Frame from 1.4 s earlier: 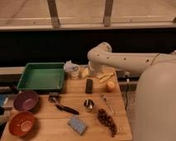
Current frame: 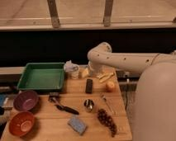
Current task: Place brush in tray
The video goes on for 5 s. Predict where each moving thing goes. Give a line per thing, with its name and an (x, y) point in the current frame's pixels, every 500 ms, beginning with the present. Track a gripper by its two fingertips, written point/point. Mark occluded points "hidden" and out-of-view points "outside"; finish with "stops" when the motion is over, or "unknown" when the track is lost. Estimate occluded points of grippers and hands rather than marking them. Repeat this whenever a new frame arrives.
robot's right gripper: (83, 77)/(99, 73) (82, 78)/(99, 73) (75, 82)/(90, 76) (58, 90)/(73, 80) (55, 94)/(69, 82) (53, 100)/(67, 88) (52, 107)/(65, 95) (50, 109)/(64, 97) (49, 111)/(63, 99) (51, 110)/(61, 101) (55, 107)/(58, 105)

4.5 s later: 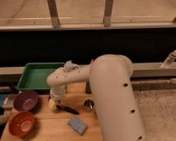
black-handled brush: (62, 105) (63, 104) (64, 103) (65, 98) (70, 85) (71, 74) (63, 76) (56, 78) (53, 79) (53, 81) (53, 83)
robot's right gripper: (51, 110)/(61, 101) (55, 107)/(58, 105) (57, 104)/(58, 103) (57, 99)/(58, 99) (64, 86)/(65, 85) (65, 73)/(66, 72) (54, 70)/(55, 70) (48, 78)/(49, 77) (43, 85)/(50, 77) (43, 85)/(54, 75) (43, 81)/(54, 71)

